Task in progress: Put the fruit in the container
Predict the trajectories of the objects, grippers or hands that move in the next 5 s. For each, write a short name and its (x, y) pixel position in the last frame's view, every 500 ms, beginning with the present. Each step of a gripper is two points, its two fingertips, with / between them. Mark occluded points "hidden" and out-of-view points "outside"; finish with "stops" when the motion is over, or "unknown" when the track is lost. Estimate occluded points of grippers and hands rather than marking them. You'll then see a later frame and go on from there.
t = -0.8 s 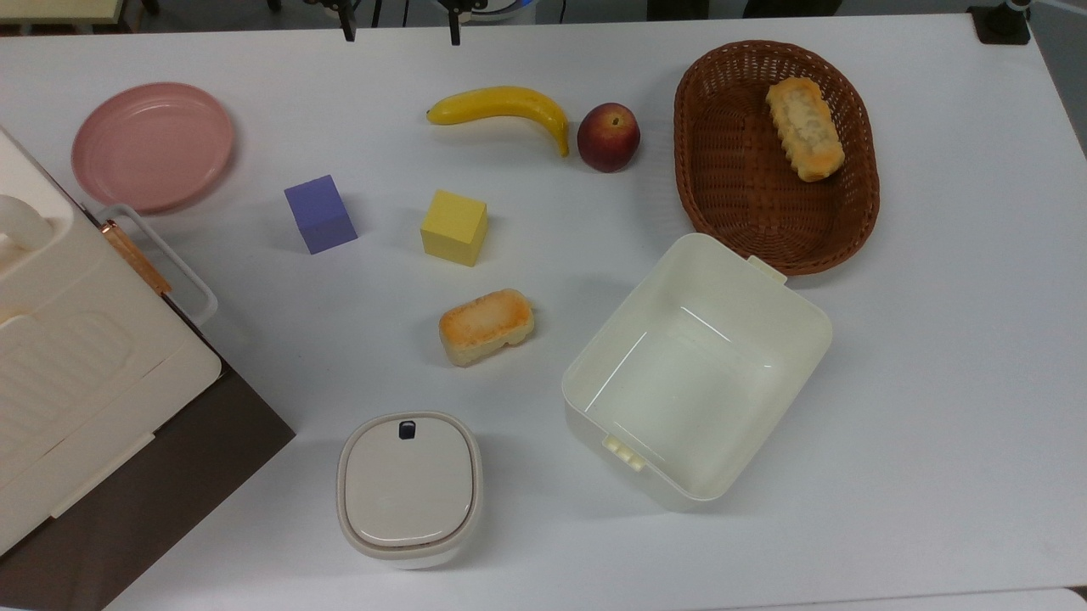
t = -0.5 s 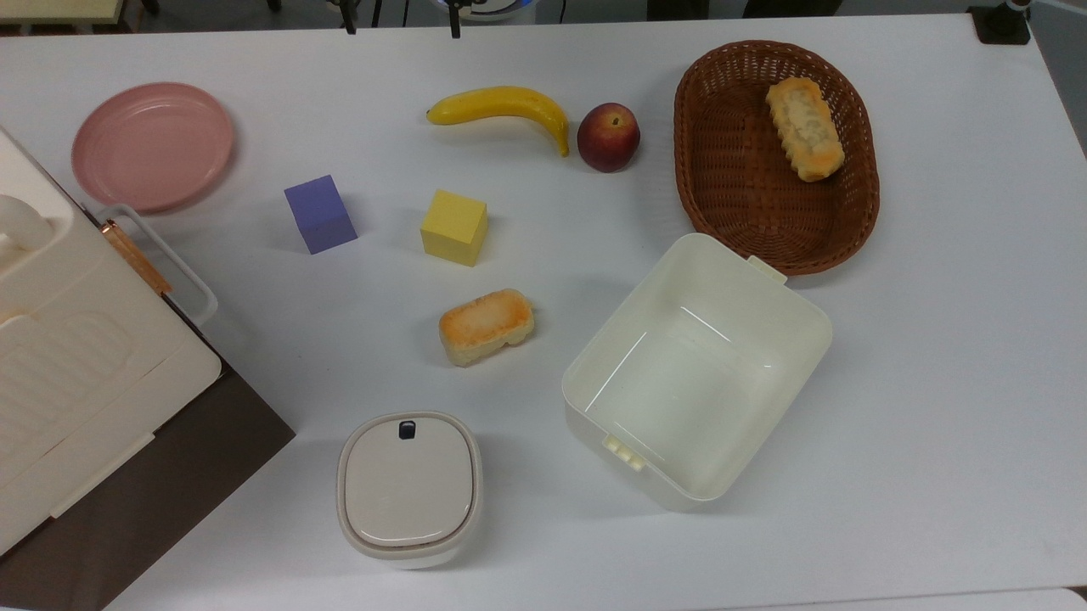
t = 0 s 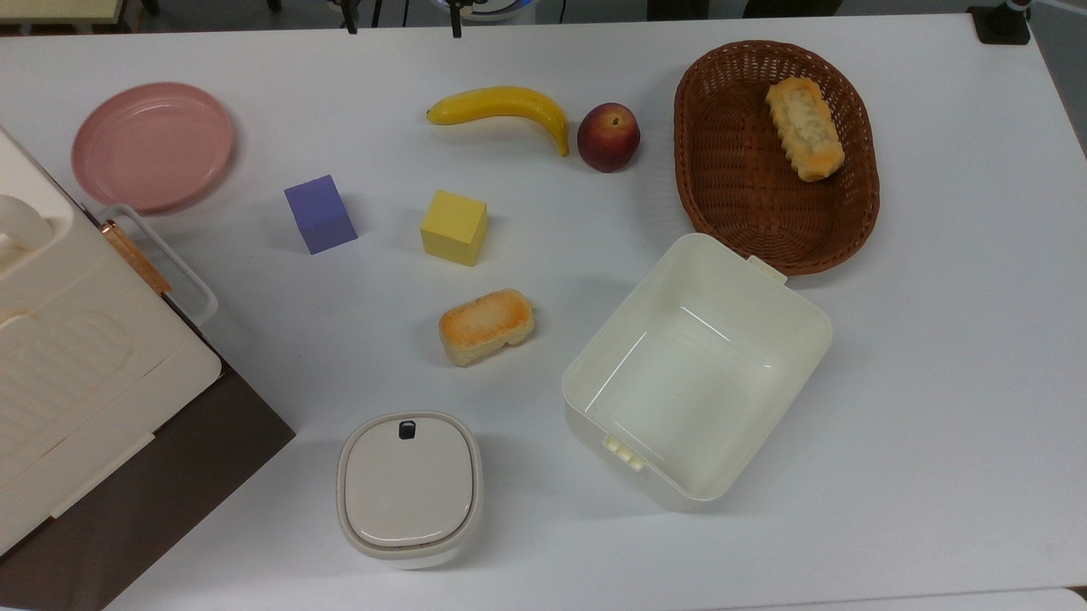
gripper: (359, 27)/(454, 31) outside (455, 19)/(534, 12) (464, 30)/(541, 21) (464, 30)/(541, 21) (476, 37)/(551, 20) (564, 104)/(624, 72) (589, 117)/(638, 77) (591, 146)/(636, 105) (591, 151)/(628, 116) (576, 156)/(616, 124)

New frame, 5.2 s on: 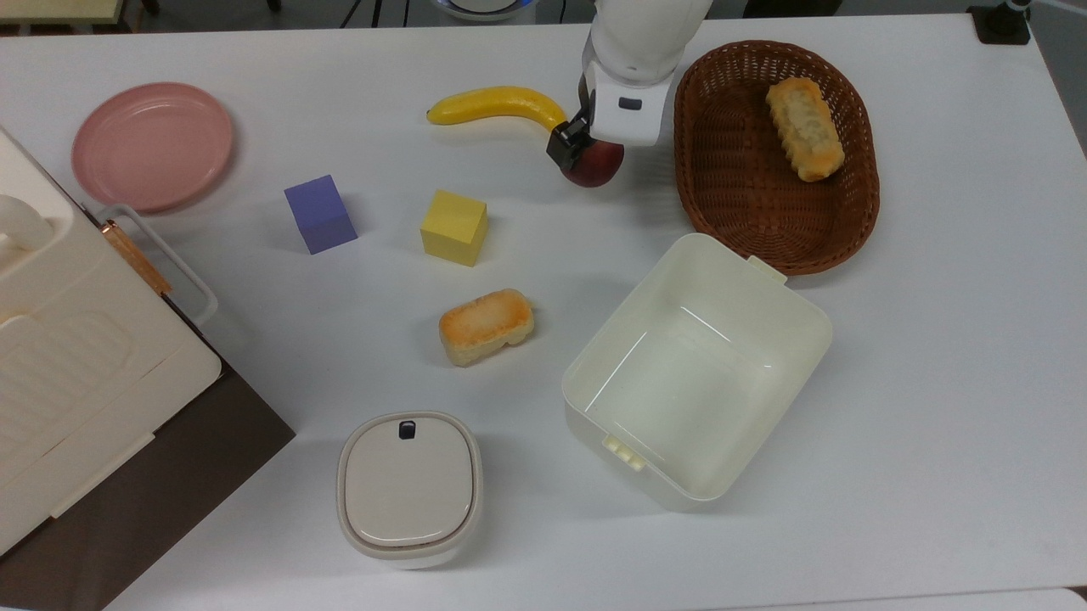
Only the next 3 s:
red apple: (591, 153) (610, 161) (671, 243) (714, 371) (715, 451) (728, 443) (747, 421)
open white plastic container: (695, 372) (695, 372) (695, 372) (708, 379) (720, 389) stops
gripper: (569, 162)/(612, 130) (577, 168)/(633, 140) (637, 242)/(703, 219) (620, 278)/(693, 250) (569, 248)/(646, 225) (459, 140)/(547, 128) (361, 19)/(461, 23)

